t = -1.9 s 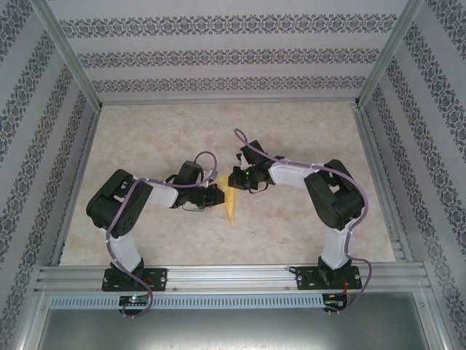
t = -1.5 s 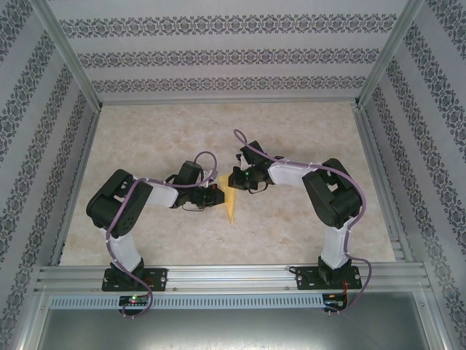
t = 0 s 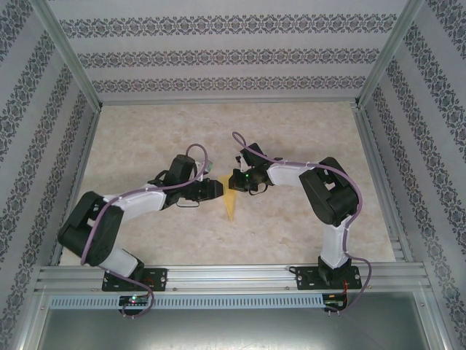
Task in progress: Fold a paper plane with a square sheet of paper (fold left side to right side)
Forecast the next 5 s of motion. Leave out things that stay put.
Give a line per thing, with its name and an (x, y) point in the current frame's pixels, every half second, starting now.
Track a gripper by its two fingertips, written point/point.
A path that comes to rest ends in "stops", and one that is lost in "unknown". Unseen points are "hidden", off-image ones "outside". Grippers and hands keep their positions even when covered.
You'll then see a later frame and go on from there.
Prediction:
robot's left gripper: (220, 193)/(225, 192) (235, 205)/(239, 205) (236, 208)/(240, 208) (234, 210)/(238, 209) stops
robot's right gripper: (231, 188)/(231, 188) (231, 188)/(231, 188) (231, 188)/(231, 188) (231, 188)/(231, 188) (231, 188)/(231, 188) (231, 187)/(231, 187) (236, 182)/(236, 182) (230, 193)/(230, 193) (232, 184)/(232, 184) (233, 180)/(233, 180) (234, 174)/(234, 174)

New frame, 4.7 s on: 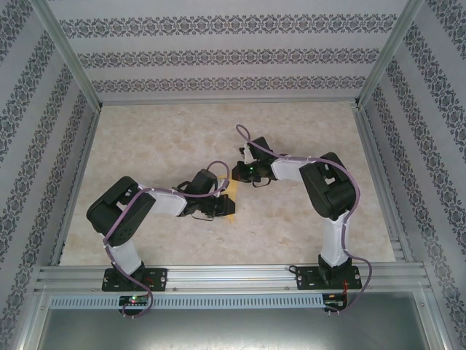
robot's right gripper: (234, 177)/(234, 177) (233, 171)/(233, 171) (244, 154)/(244, 154) (232, 174)/(232, 174) (231, 186)/(231, 186) stops

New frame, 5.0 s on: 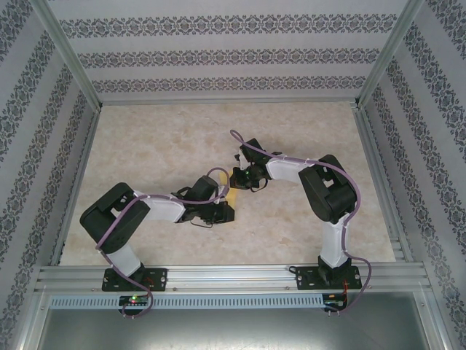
robot's left gripper: (233, 219)/(235, 219) (238, 209)/(240, 209) (236, 213)/(238, 212) (234, 216)/(236, 216) (232, 220)/(234, 219) (183, 182)/(199, 178) (173, 181)/(191, 176) (169, 181)/(187, 176) stops
robot's right gripper: (233, 186)/(233, 186) (232, 187)/(232, 187) (232, 187)/(232, 187) (232, 187)/(232, 187) (232, 186)/(233, 186) (234, 171)/(249, 170) (243, 194)/(243, 194) (237, 186)/(237, 186) (253, 193)/(263, 194) (235, 202)/(250, 200) (235, 205)/(244, 204)

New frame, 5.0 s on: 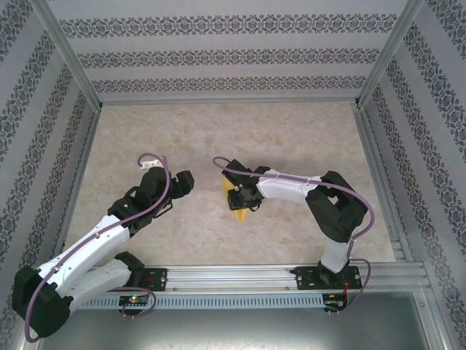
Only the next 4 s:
yellow paper plane: (237, 191) (243, 159) (248, 145) stops
robot's left gripper: (168, 181)/(188, 176) (166, 181)/(186, 176) (165, 183)/(186, 177) (165, 183)/(186, 178) (165, 180)/(188, 175) (135, 168)/(161, 157) (123, 171)/(149, 166) (132, 167)/(157, 164) (133, 165)/(158, 163)
robot's right gripper: (235, 205)/(244, 204) (240, 185)/(240, 185) (248, 149)/(248, 149) (250, 155)/(251, 155) (249, 156)/(257, 155) (278, 159)/(304, 159) (316, 178)/(342, 183) (307, 163)/(331, 166) (305, 159)/(330, 162)

